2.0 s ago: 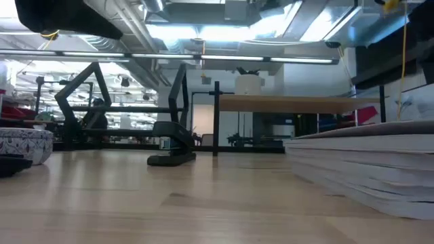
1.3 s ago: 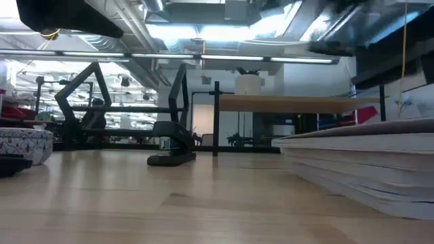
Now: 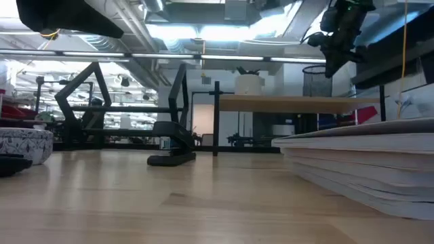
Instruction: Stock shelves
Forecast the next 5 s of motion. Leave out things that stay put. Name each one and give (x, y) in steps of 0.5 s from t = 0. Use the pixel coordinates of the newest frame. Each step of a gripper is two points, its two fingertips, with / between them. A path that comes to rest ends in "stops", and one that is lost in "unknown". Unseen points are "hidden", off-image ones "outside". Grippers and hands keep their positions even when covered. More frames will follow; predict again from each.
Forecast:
left gripper: (122, 34)/(119, 37) (122, 34)/(119, 37) (122, 34)/(119, 37) (122, 35)/(119, 38) (122, 34)/(119, 37) (122, 37)/(119, 40) (122, 42)/(119, 45) (122, 47)/(119, 49) stops
right gripper: (326, 77)/(329, 77) (323, 75)/(332, 79) (325, 50)/(333, 53) outside outside outside outside outside outside outside outside

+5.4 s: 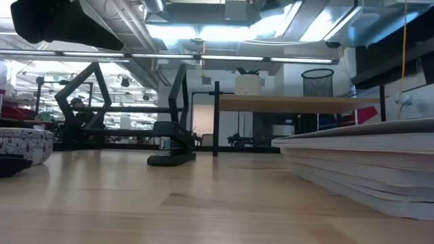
gold wire cup: hidden hidden (267, 99) (258, 118) (261, 130) (262, 132) (262, 132) (259, 132) (240, 133) (234, 134) (235, 134)
right gripper: outside outside (275, 94)/(279, 95) (265, 110)/(269, 111) (262, 115)/(267, 117) (271, 63)/(275, 64) (314, 117)/(325, 118) (274, 144)/(279, 146) (253, 144)/(258, 146) (244, 140)/(248, 142) (233, 144)/(237, 146)

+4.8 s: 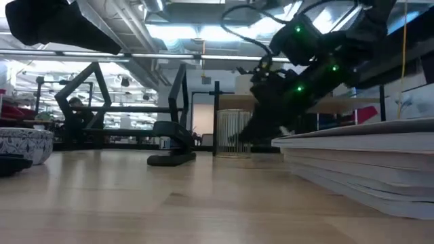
red patterned pot: hidden hidden hidden hidden hidden hidden hidden hidden hidden (297, 67) (292, 91)
left gripper: (120, 49)/(117, 53) (120, 49)/(117, 53) (120, 49)/(117, 53) (121, 48)/(118, 51) (122, 48)/(119, 50) (132, 29)/(119, 58) (140, 15)/(119, 64) (142, 13)/(120, 63) (143, 12)/(120, 63) (144, 10)/(120, 63) (142, 7)/(119, 64)
right gripper: (237, 139)/(241, 142) (227, 151)/(231, 153) (255, 96)/(259, 98) outside outside outside outside outside outside (293, 69)/(300, 63) (288, 94)/(296, 89)

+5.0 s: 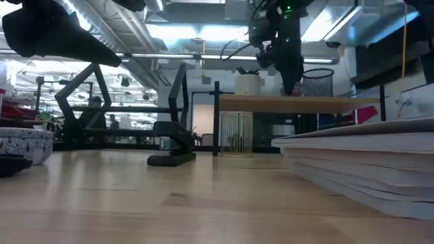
red patterned pot: (292, 91) (286, 93) (280, 91) (280, 92) (282, 95) stops
right gripper: (288, 94)/(296, 89) (282, 96)/(289, 93) (276, 94)/(283, 91) (275, 91)/(282, 88) (273, 83)/(280, 83) (267, 78)/(275, 79) (259, 82)/(268, 83) (254, 82)/(263, 82) (258, 45)/(261, 47) outside outside

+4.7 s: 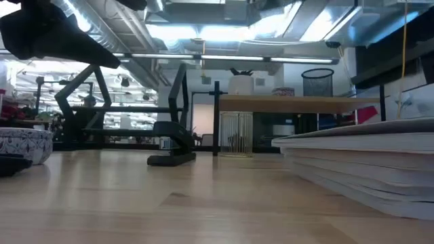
white floral patterned pot: (20, 146) (20, 146) (20, 146) (20, 146) (14, 146) (7, 146) (5, 145) (8, 140) (102, 80) (226, 65) (268, 102)
left gripper: (144, 6)/(118, 65) (146, 5)/(117, 66) (137, 15)/(108, 78) (141, 48)/(109, 99) (92, 87)/(68, 114) (31, 125)/(18, 127) (7, 142)/(1, 135) (29, 149)/(5, 130) (123, 84)/(88, 81) (247, 59)/(210, 72) (292, 93)/(253, 104)
right gripper: outside outside (327, 11)/(334, 11) (348, 10)/(354, 10) (350, 11)/(356, 11) (348, 11)/(354, 12) (348, 13)/(354, 13) (350, 15)/(356, 16) outside outside outside

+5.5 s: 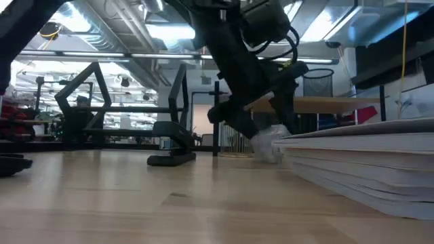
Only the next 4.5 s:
left gripper: (296, 134)/(254, 138) (272, 114)/(243, 114) outside outside outside outside outside outside outside outside
right gripper: outside outside outside (283, 127)/(290, 133) (263, 139)/(273, 144) (265, 153)/(275, 155) (264, 150)/(273, 153) (264, 147)/(272, 151) (265, 146)/(273, 149) (269, 148)/(275, 150)

